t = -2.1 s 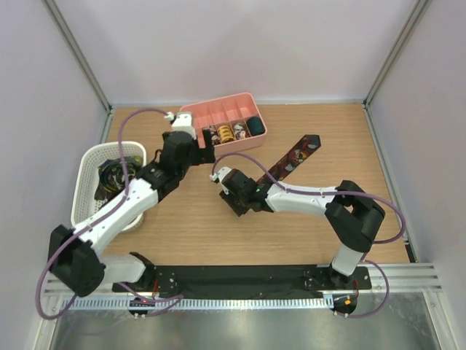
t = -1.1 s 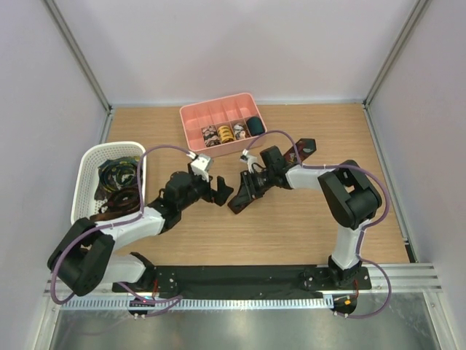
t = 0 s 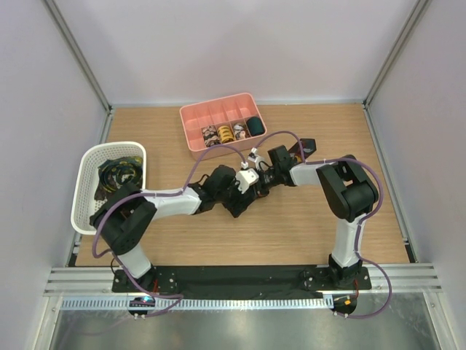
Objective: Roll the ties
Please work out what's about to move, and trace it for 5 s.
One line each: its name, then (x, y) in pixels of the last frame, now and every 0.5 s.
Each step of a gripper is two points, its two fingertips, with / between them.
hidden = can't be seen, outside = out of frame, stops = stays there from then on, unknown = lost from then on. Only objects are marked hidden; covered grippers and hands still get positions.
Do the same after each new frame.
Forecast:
dark patterned tie: (273, 174) (273, 174) (273, 174) (275, 173) (277, 171) (279, 168) (280, 165) (280, 165) (280, 165) (278, 166) (275, 168)
robot's left gripper: (233, 191)/(246, 208) (238, 195)/(247, 206) (242, 199)/(247, 206) (244, 198)/(249, 205) (246, 197)/(250, 203) (247, 193)/(252, 199) (249, 190)/(254, 196) (249, 191)/(254, 196) (249, 191)/(254, 196) (247, 193)/(252, 198) (244, 197)/(250, 202)
robot's right gripper: (239, 201)/(242, 201) (239, 201)/(242, 201) (240, 201)/(242, 201) (242, 198)/(247, 199) (247, 189)/(252, 191) (275, 172)/(282, 173) (273, 193)/(280, 192) (242, 222)/(248, 214) (229, 216)/(234, 203) (238, 206)/(241, 193) (239, 202)/(242, 191)

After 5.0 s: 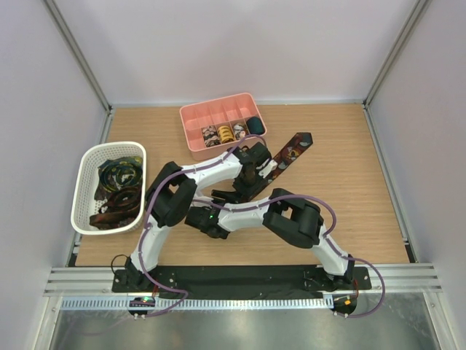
dark patterned tie: (275, 168) (275, 168) (275, 168) (275, 169) (275, 169) (272, 171) (270, 174) (267, 176) stops
robot's left gripper: (244, 198)/(249, 203) (244, 198)/(249, 202) (242, 197)/(250, 203) (238, 192)/(251, 203) (241, 168)/(256, 179) (198, 142)/(224, 145) (183, 157)/(208, 152) (193, 179)/(216, 181) (221, 187)/(239, 202) (231, 188)/(245, 206) (234, 193)/(245, 208)
robot's right gripper: (239, 202)/(242, 191) (244, 199)/(245, 193) (244, 200)/(245, 193) (243, 202)/(246, 196) (243, 204)/(245, 198) (240, 207)/(245, 201) (234, 208)/(239, 203) stops

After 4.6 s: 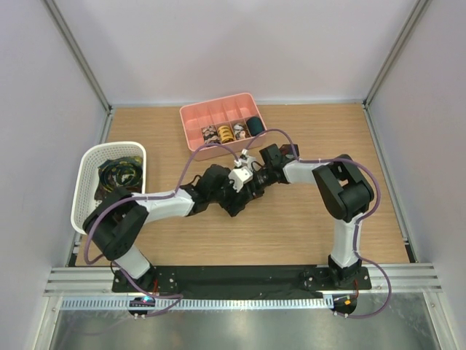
dark patterned tie: (264, 177) (264, 177) (264, 177) (264, 177) (265, 176) (267, 173) (269, 171) (269, 169) (269, 169) (268, 170) (266, 174)
robot's left gripper: (232, 191)/(245, 207) (236, 195)/(245, 207) (238, 197)/(244, 206) (238, 197)/(244, 205) (239, 197)/(245, 204) (242, 194)/(248, 200) (243, 192)/(248, 198) (243, 192)/(249, 197) (244, 193)/(250, 198) (242, 194)/(248, 199) (239, 199)/(245, 204)
robot's right gripper: (235, 204)/(238, 204) (235, 203)/(238, 203) (236, 202)/(240, 202) (237, 201)/(240, 201) (238, 197)/(244, 197) (246, 190)/(253, 190) (265, 175)/(273, 176) (271, 184)/(281, 181) (236, 221)/(243, 212) (223, 215)/(232, 201) (233, 208)/(237, 194)

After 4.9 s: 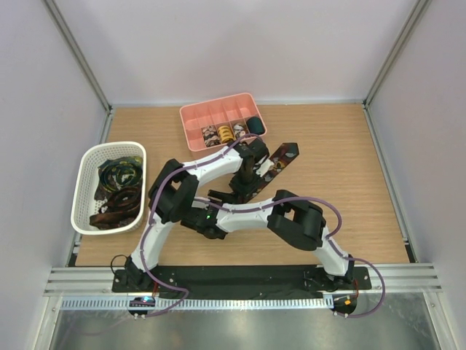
dark patterned tie: (267, 174) (264, 176) (264, 176) (264, 176) (266, 177) (267, 179) (268, 181) (268, 183) (263, 186) (261, 188) (261, 189)
robot's left gripper: (239, 199)/(245, 204) (237, 203)/(243, 208) (236, 204)/(243, 209) (236, 203)/(244, 210) (235, 199)/(246, 208) (247, 161)/(261, 171) (199, 137)/(226, 141) (179, 154)/(204, 150) (199, 167)/(222, 174) (223, 189)/(239, 205) (234, 194)/(247, 212)
robot's right gripper: (233, 208)/(237, 194) (234, 207)/(237, 193) (237, 205)/(238, 196) (238, 204)/(239, 198) (238, 206)/(240, 200) (239, 207)/(241, 202) (240, 207)/(245, 201) (237, 204)/(242, 200) stops

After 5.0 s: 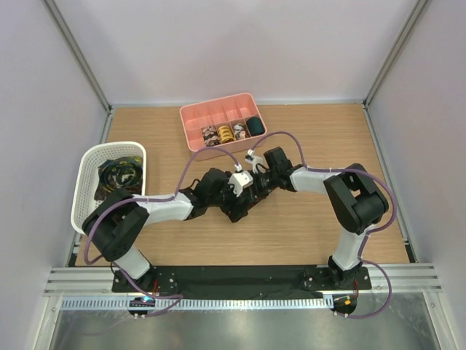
robot's left gripper: (235, 195)/(248, 213) (235, 198)/(246, 214) (238, 197)/(247, 212) (237, 196)/(247, 212) (238, 198)/(247, 213) (234, 195)/(247, 214) (212, 184)/(233, 198) (214, 184)/(235, 198) (227, 190)/(245, 207) (233, 195)/(248, 213) (237, 202)/(245, 213)

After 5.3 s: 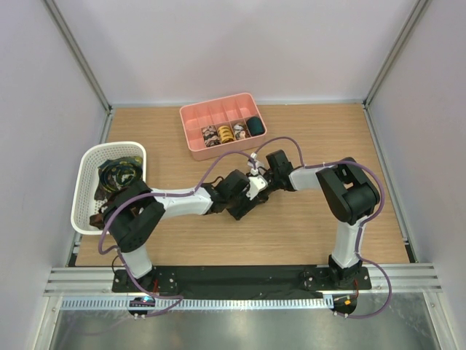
dark patterned tie: (261, 190) (261, 190) (262, 189) (263, 188) (264, 187) (265, 185) (265, 181) (265, 177) stops
robot's left gripper: (238, 203)/(245, 213) (238, 204)/(245, 212) (240, 203)/(247, 211) (242, 202)/(248, 210) (245, 200)/(251, 208) (245, 200)/(251, 207) (246, 198)/(252, 205) (247, 193)/(254, 199) stops
robot's right gripper: (238, 207)/(241, 208) (238, 206)/(241, 207) (241, 204)/(244, 205) (243, 202)/(248, 204) (248, 197)/(254, 201) (258, 187)/(263, 191) (277, 180)/(284, 184) (268, 201)/(276, 200) (246, 229)/(253, 222) (230, 220)/(235, 210) (236, 214)/(239, 201)

